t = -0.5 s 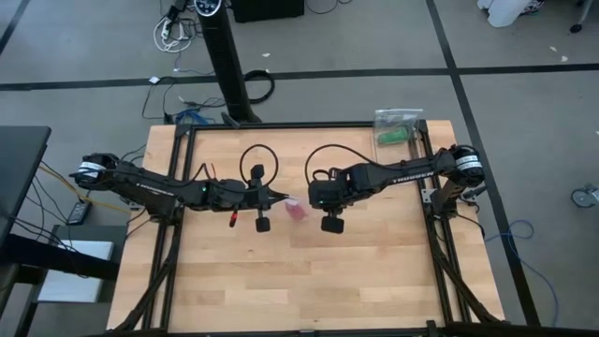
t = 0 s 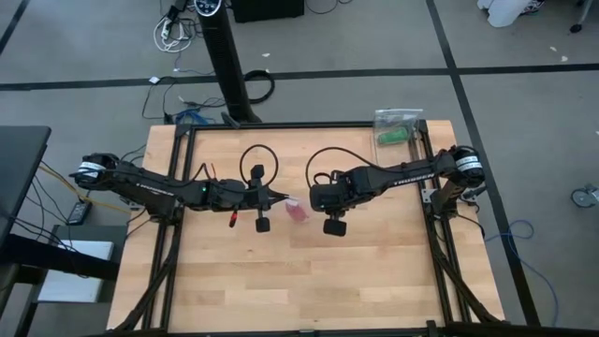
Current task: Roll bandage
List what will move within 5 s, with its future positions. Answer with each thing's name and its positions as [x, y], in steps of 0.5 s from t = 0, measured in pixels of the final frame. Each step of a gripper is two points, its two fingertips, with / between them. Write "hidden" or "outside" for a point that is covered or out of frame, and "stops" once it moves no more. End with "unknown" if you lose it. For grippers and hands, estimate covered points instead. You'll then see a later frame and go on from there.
clear bag with pink bandage: [297, 209] [297, 207] [298, 206] [313, 196] [349, 165] [372, 146] [383, 143] [394, 140] stops
robot's right gripper: [330, 209]/[330, 208] [332, 212]/[334, 201] [309, 204]/[310, 194] [321, 196]/[321, 195] [355, 153]/[355, 153] [392, 126]/[392, 126] [401, 128]/[401, 128] [399, 133]/[399, 133] [398, 132]/[399, 128] [394, 120]/[398, 113] [358, 142]/[358, 142]

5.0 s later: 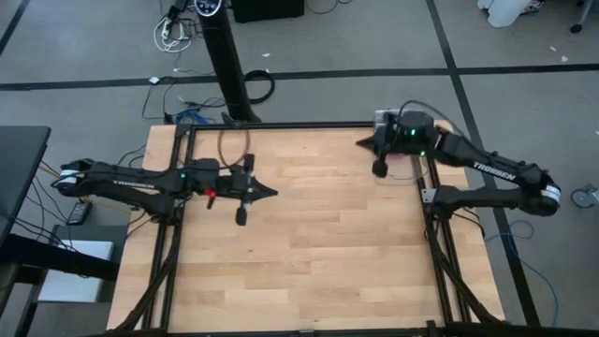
robot's left gripper: [279, 193]/[279, 194] [249, 193]/[249, 193] [227, 188]/[227, 189] [228, 189]/[228, 189] [235, 192]/[235, 192] [234, 191]/[235, 192] [235, 192]/[235, 193] [233, 188]/[233, 189] stops
robot's right gripper: [358, 142]/[358, 142] [344, 181]/[344, 181] [364, 192]/[364, 192] [372, 195]/[372, 195] [373, 176]/[373, 176] stops

